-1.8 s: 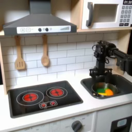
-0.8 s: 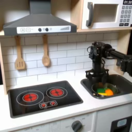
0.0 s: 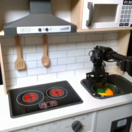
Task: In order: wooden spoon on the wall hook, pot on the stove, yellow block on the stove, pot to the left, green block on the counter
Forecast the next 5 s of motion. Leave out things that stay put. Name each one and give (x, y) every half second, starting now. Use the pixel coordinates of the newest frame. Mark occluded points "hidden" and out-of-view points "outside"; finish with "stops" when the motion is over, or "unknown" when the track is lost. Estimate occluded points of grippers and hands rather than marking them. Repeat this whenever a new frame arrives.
steel pot: (105, 91) (105, 91) (105, 91) (105, 91) (105, 91) (106, 91) (106, 90) (104, 90) (102, 89) (99, 88) (98, 88)
orange toy carrot: (109, 92) (109, 92) (109, 92) (109, 92) (109, 92) (110, 92) (110, 91) (109, 92) (106, 92) (104, 91) hidden
gripper: (96, 83) (95, 86) (95, 88) (95, 90) (95, 92) (94, 93) (93, 94) (94, 92) (95, 86) (96, 79) (89, 70)

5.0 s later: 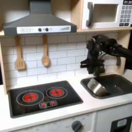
steel pot: (98, 88) (98, 88) (99, 88) (98, 88) (98, 88) (100, 89) (103, 90) (104, 91) stops
gripper: (89, 70) (88, 74) (93, 78) (91, 76) (88, 76) (86, 77) (84, 81) (84, 84) (89, 86) (95, 85) (100, 86)

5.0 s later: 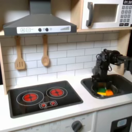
steel pot: (104, 91) (104, 91) (105, 91) (105, 91) (106, 91) (104, 90) (102, 89) (99, 85) (93, 82) (85, 83) (79, 84)
yellow hexagonal block: (101, 95) (101, 95) (102, 95) (102, 95) (102, 95) (100, 94) (99, 91) (96, 86) (90, 82) (81, 84) (74, 88)
green block: (102, 91) (102, 91) (102, 91) hidden hidden hidden (103, 88) (101, 85) (95, 82) (85, 82) (78, 83)
orange toy carrot: (109, 92) (109, 92) (109, 93) (109, 93) (110, 93) (108, 93) (106, 92) (104, 88) (98, 84) (90, 83) (84, 84)
gripper: (100, 86) (95, 87) (95, 88) (95, 93) (93, 94) (93, 91) (92, 85) (90, 79) (85, 73) (73, 78) (64, 86)

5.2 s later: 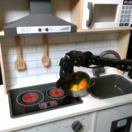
steel pot: (78, 84) (78, 88) (77, 90) (77, 90) (76, 91) (76, 91) (77, 91) (78, 92) (80, 92) (82, 93) (82, 93)
yellow hexagonal block: (73, 88) (73, 90) (72, 92) (72, 92) (72, 93) (72, 93) (74, 94) (76, 94) (78, 94) (80, 95) (80, 95)
green block: (77, 82) (76, 86) (76, 88) (76, 89) (76, 89) (76, 90) (76, 90) (77, 90) (78, 90) stops
orange toy carrot: (83, 84) (82, 88) (82, 90) (82, 90) (82, 90) (82, 90) (83, 90) (84, 90) (86, 91) (88, 92) (88, 92)
gripper: (62, 89) (62, 90) (63, 89) (72, 79) (75, 82) (72, 87) (73, 88) (74, 88) (78, 89) (79, 86) (79, 83)

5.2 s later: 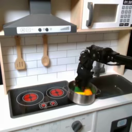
steel pot: (82, 93) (82, 93) (82, 94) (83, 94) (84, 94) (82, 93) (80, 91) (78, 90) (80, 91) (82, 93) (83, 92)
yellow hexagonal block: (80, 95) (78, 95) (78, 95) (79, 95) (81, 95) (78, 93) (75, 92) (74, 92) (75, 93) (78, 92) (76, 87)
green block: (79, 90) (78, 91) (79, 91) hidden hidden hidden (82, 88) (81, 86) (82, 88) (84, 90) (84, 91)
orange toy carrot: (88, 92) (88, 93) (88, 93) (89, 93) (90, 94) (88, 92) (86, 90) (84, 90) (85, 91) (88, 93) (88, 93)
gripper: (81, 86) (83, 90) (80, 87) (79, 92) (79, 93) (76, 91) (73, 90) (71, 91) (73, 91) (75, 89) (75, 83)

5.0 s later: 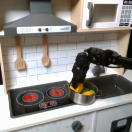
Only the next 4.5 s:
yellow hexagonal block: (76, 87) (73, 78) (60, 79) (51, 86) (46, 92) stops
gripper: (75, 83) (73, 71) (60, 70) (48, 81) (44, 88) (47, 87) (54, 74) (70, 71) (83, 77) (82, 84)

